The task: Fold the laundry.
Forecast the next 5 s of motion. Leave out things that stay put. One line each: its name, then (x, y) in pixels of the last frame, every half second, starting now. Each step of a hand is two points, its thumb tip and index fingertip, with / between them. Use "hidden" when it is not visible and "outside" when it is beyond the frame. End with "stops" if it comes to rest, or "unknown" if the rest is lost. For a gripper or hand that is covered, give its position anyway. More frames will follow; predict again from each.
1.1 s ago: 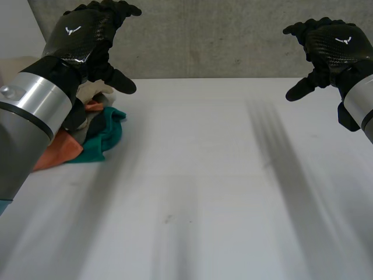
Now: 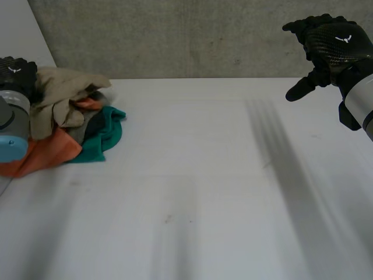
khaki cargo shorts: (51, 98) (163, 73) (236, 177) (235, 177) (222, 159) (209, 141) (203, 124) (205, 109) (208, 94) (193, 110) (191, 154)
left black-gloved robot hand: (41, 98)/(36, 68) (155, 58)/(157, 23) (186, 162)/(203, 104) (189, 170)/(210, 134) (176, 149)/(191, 107) (163, 128)/(172, 80) (156, 108)/(162, 60) (159, 88)/(168, 50) (163, 69)/(173, 40) (158, 119)/(168, 96) (131, 157)/(148, 107)
right black-gloved robot hand: (288, 97)/(283, 28) (296, 91)/(293, 20) (303, 127)/(286, 68) (264, 204)/(255, 152) (260, 185)/(254, 136) (256, 166)/(252, 120) (256, 145)/(252, 103) (264, 121)/(253, 85) (271, 96)/(255, 67) (259, 121)/(247, 98) (260, 177)/(243, 153)

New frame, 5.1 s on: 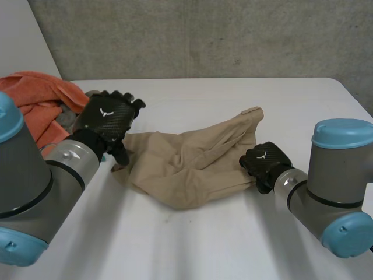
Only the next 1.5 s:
khaki cargo shorts: (191, 163) (194, 152) (204, 111) (224, 140)
left black-gloved robot hand: (125, 163)/(144, 106) (134, 167)/(144, 141) (111, 67)/(121, 41) (137, 75)/(142, 54)
right black-gloved robot hand: (261, 189)/(243, 165) (269, 169)/(252, 144) (294, 77)/(276, 51) (279, 79)/(263, 55)

